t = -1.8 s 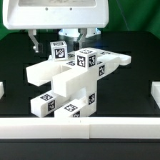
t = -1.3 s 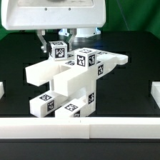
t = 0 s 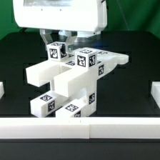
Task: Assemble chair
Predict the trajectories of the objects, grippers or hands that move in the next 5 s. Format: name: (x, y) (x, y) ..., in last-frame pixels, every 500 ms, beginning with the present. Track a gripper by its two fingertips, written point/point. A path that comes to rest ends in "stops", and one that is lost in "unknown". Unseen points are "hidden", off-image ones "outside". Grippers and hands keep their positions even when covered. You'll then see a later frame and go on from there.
white cube chair nut: (57, 52) (57, 52) (60, 52) (61, 52) (62, 52) (62, 52) (62, 52) (62, 52) (60, 52) stops
gripper: (54, 51)/(64, 53) (57, 51)/(63, 53) (62, 51)/(63, 54) (62, 50)/(66, 55) (57, 50)/(72, 55) (53, 51)/(78, 54) (47, 52)/(78, 52) (45, 53)/(74, 52) (53, 53)/(67, 52) (54, 52)/(67, 53) (58, 52)/(65, 54)

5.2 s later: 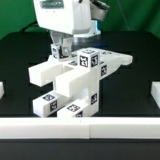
gripper: (60, 52)/(65, 54) (55, 51)/(68, 55) (50, 52)/(76, 54) (46, 53)/(78, 53) (44, 54)/(75, 52) (53, 53)/(66, 53) (53, 53)/(67, 53) (55, 52)/(65, 54) (60, 53)/(65, 55) (56, 52)/(71, 56) (50, 53)/(77, 55)

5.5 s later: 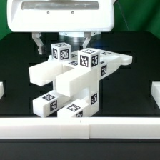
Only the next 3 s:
gripper: (47, 54)/(78, 54) (48, 55)/(73, 53) (54, 55)/(67, 54) (54, 54)/(66, 55) (55, 53)/(64, 55) (57, 53)/(67, 56) (52, 52)/(73, 57)

